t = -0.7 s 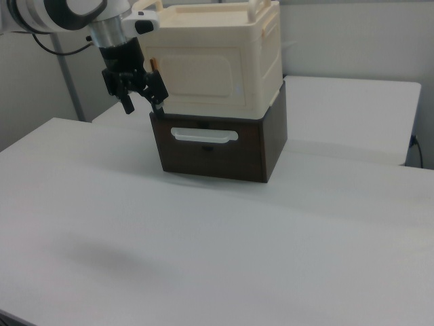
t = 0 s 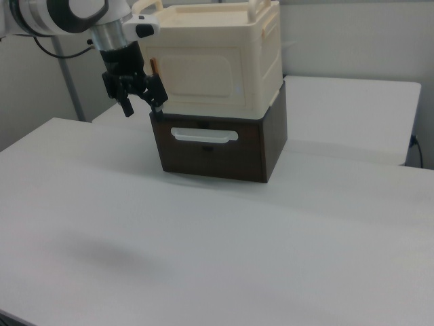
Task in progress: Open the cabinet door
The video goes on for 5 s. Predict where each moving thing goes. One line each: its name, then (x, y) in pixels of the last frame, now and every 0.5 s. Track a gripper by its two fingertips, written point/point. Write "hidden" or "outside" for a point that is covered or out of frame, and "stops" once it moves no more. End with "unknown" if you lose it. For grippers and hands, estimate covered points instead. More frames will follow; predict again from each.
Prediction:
gripper: (160, 120)/(132, 115) (157, 120)/(130, 115) (163, 103)/(135, 99) (168, 68)/(148, 65) (167, 67)/(149, 64) (159, 63)/(144, 61) (159, 67)/(144, 65) (157, 64)/(147, 63) (156, 64)/(150, 63) (156, 64)/(150, 63) (156, 67)/(149, 66)

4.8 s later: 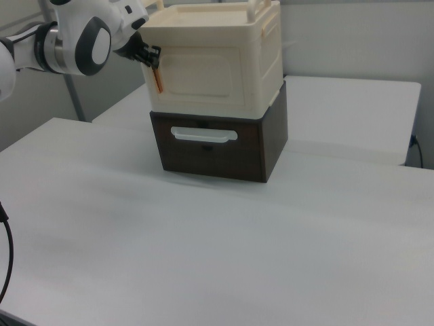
cream cabinet door with orange handle: (197, 75) (196, 78) (195, 80) (196, 86) (199, 92) (205, 95) (212, 99) stops
gripper: (157, 65)/(151, 64) (155, 72)/(149, 72) (153, 78)/(146, 78) (173, 90)/(144, 91) (196, 108)/(160, 108) (224, 114)/(187, 112) (220, 97)/(181, 95) (170, 97)/(135, 92) (146, 115)/(112, 110) (150, 121)/(117, 116) (151, 122)/(118, 117)

